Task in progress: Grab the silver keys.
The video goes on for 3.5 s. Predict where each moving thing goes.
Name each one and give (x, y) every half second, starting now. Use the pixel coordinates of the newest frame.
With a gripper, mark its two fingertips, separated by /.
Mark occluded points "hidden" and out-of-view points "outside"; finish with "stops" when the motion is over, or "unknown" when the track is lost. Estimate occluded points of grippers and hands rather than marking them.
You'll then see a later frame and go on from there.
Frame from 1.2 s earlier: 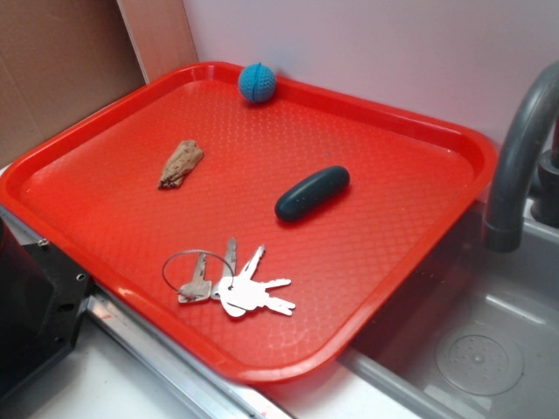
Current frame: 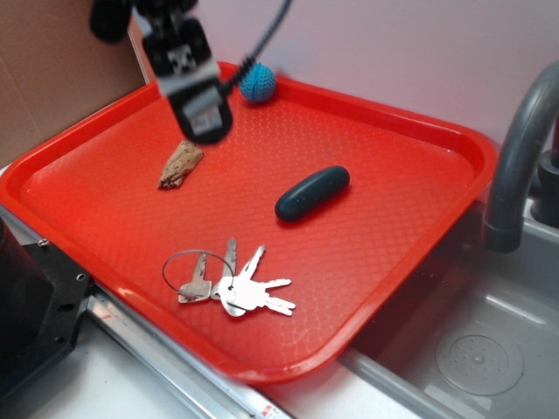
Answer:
robot's right gripper: (204, 77)/(223, 120) (183, 172)/(184, 228) (202, 214)/(196, 277) (201, 234)/(192, 296) (206, 242)/(198, 304) (222, 260)/(213, 320) (218, 274)/(215, 301) (219, 259)/(217, 275)

